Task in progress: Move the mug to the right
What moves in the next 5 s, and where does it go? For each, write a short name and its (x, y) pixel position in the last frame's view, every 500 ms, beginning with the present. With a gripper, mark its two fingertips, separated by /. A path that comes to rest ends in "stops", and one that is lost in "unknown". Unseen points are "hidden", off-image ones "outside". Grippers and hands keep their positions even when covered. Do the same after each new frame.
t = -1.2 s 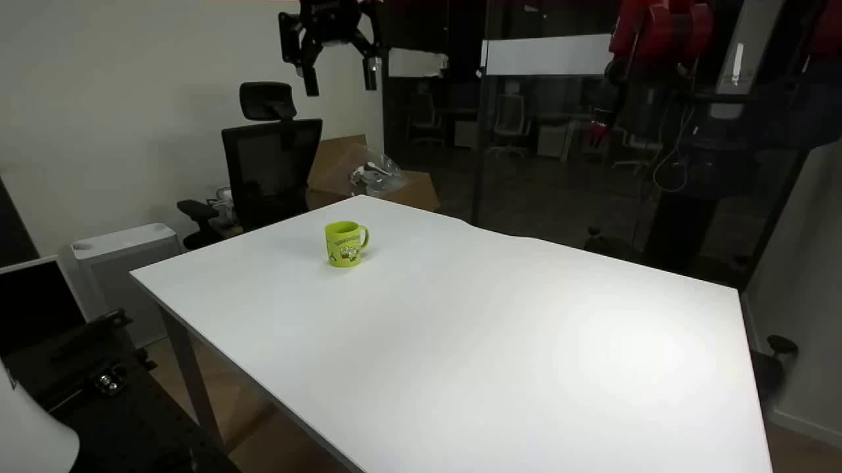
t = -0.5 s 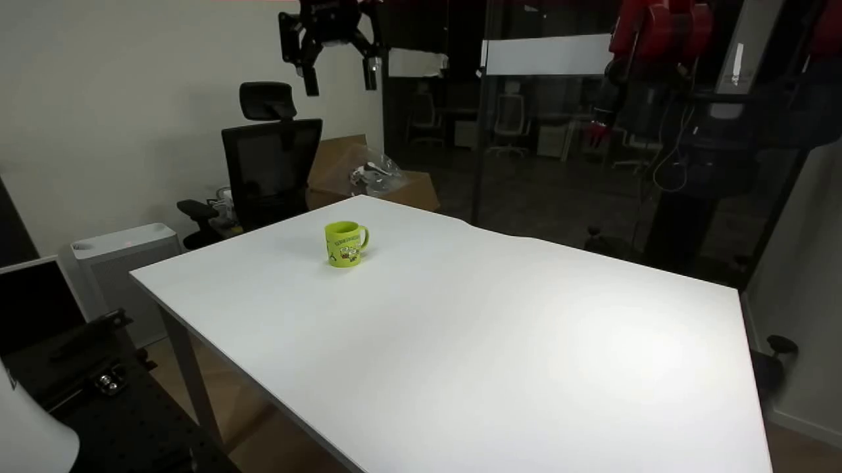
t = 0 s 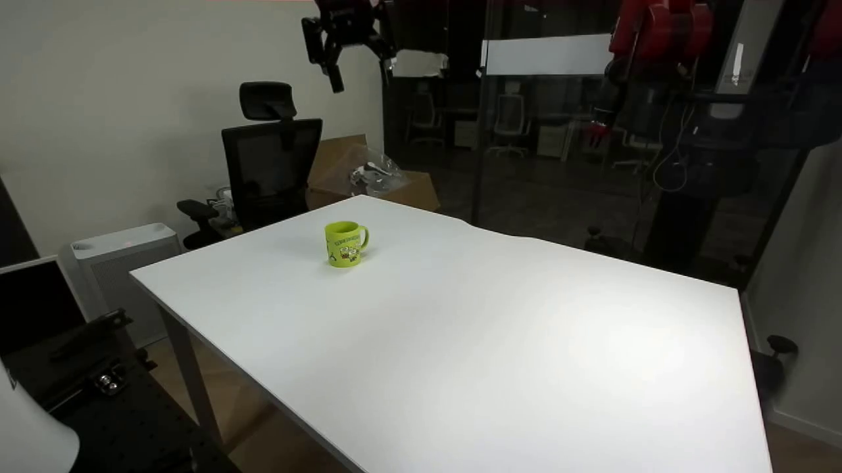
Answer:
green mug: (346, 244) (346, 244) (346, 244) (346, 244) (346, 244) (346, 244) (346, 244) (346, 244) (347, 244) (353, 242) (374, 255)
gripper: (389, 86)/(342, 91) (376, 148)/(345, 135) (380, 153)/(348, 143) (378, 190)/(345, 183) (380, 197)/(347, 192) (372, 218)/(339, 214) (372, 230)/(339, 226) (380, 235)/(349, 231) (373, 240)/(359, 238) (368, 238)/(364, 237) (376, 241)/(372, 240)

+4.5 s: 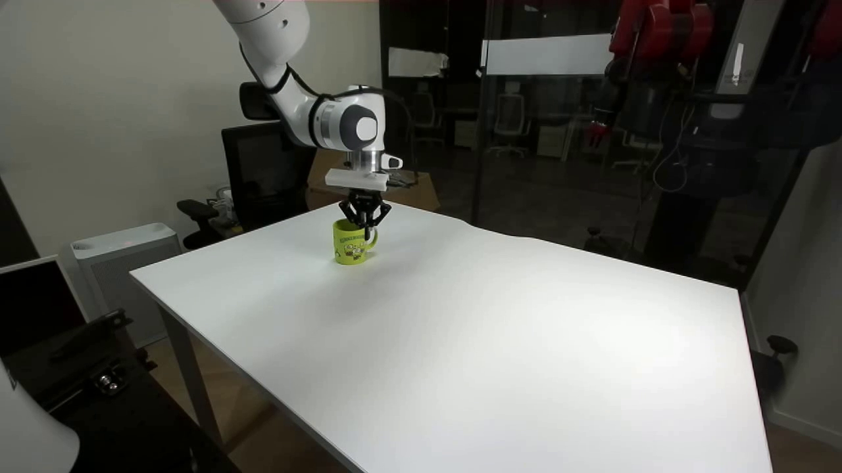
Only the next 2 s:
green mug: (353, 242) (376, 256) (400, 275) (429, 325) (434, 364)
gripper: (368, 238)/(364, 237) (377, 241)/(374, 241) (415, 272)/(411, 271) (443, 334)/(439, 331) (456, 360)/(443, 340)

